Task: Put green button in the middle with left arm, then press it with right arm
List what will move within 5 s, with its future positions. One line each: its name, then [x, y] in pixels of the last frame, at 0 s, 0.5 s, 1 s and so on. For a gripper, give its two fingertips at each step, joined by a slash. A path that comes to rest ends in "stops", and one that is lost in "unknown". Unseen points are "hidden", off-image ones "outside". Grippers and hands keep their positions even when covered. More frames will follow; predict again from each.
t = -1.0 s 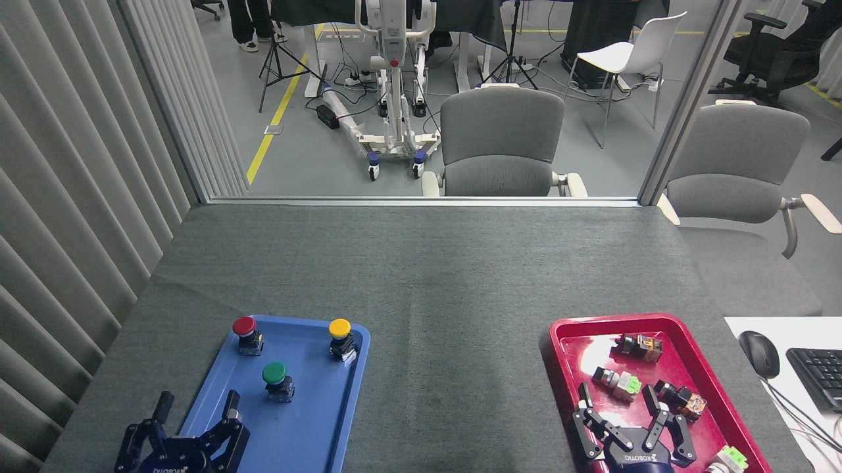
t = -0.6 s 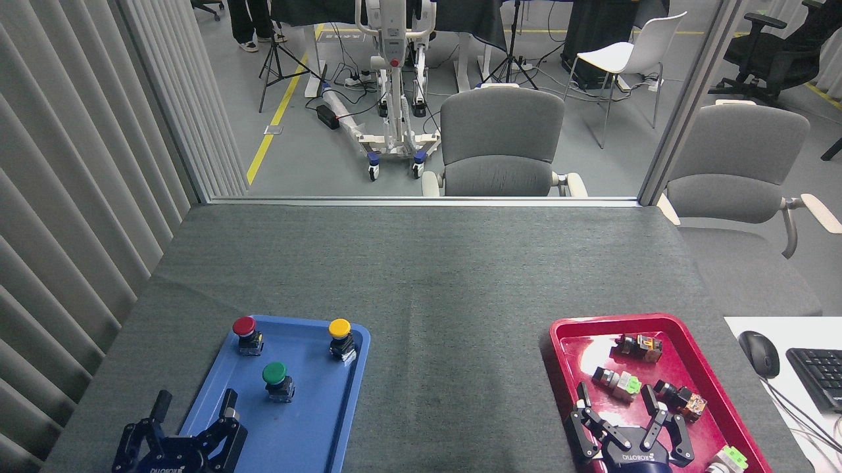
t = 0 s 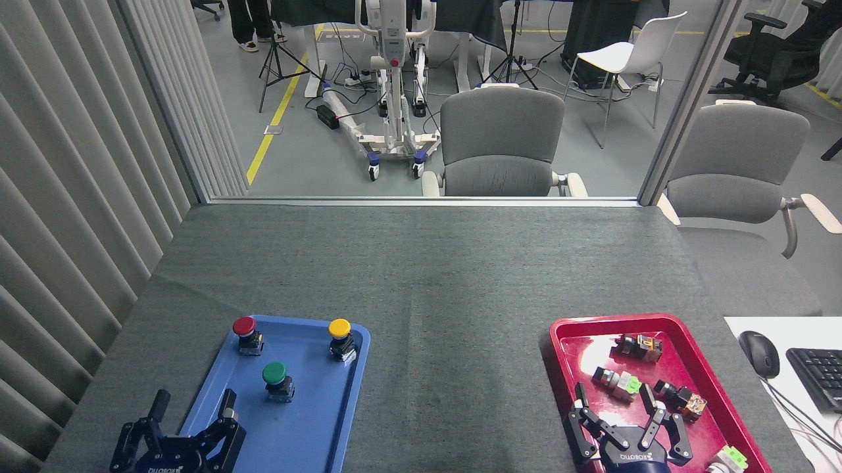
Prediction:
green push button: [278, 382] [278, 382] [278, 382] [278, 382] [278, 382] [278, 382] [281, 380] [289, 375] [384, 383] [443, 396] [449, 400]
robot's left gripper: [164, 386]/[225, 385] [164, 388]/[225, 386] [164, 393]/[224, 391] [166, 393]/[226, 391] [224, 398]/[276, 397] [242, 378]/[292, 379] [247, 371]/[286, 371] [282, 371]/[287, 371] [390, 363]/[395, 365] [450, 383]/[458, 387] [433, 386]/[477, 410]
robot's right gripper: [640, 383]/[580, 384] [637, 385]/[578, 385] [639, 385]/[579, 386] [639, 385]/[580, 386] [639, 386]/[580, 386] [641, 385]/[582, 386] [631, 381]/[572, 382] [629, 383]/[570, 385] [628, 385]/[569, 387] [625, 381]/[567, 383] [605, 375]/[548, 379]

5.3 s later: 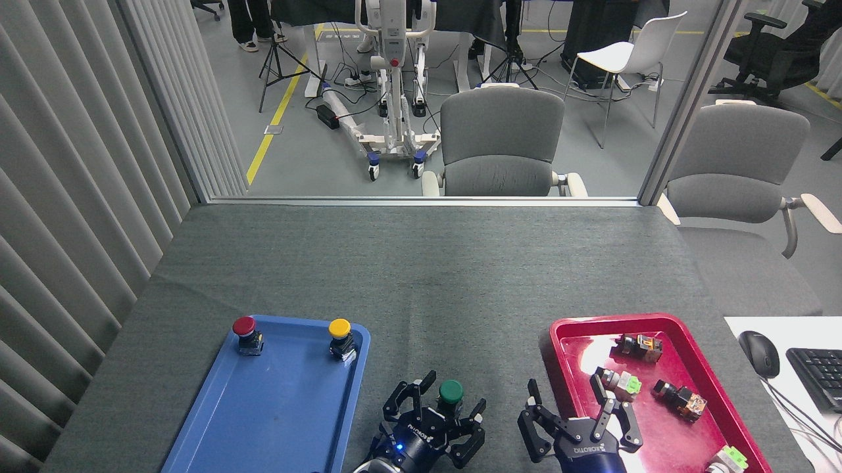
robot's left gripper: [437, 368]/[482, 392] [275, 394]/[325, 403] [230, 404]/[284, 407] [219, 403]/[273, 405] [216, 403]/[270, 405] [207, 394]/[262, 395] [195, 383]/[252, 387] [176, 382]/[235, 389] [176, 377]/[235, 383] stops
robot's right gripper: [590, 375]/[533, 380] [551, 360]/[498, 367] [468, 362]/[465, 363] [449, 377]/[449, 377] [450, 385]/[450, 385] [450, 375]/[450, 375] [472, 351]/[451, 356] [530, 356]/[474, 362] [566, 374]/[511, 379] [596, 377]/[540, 379] [598, 375]/[540, 376]

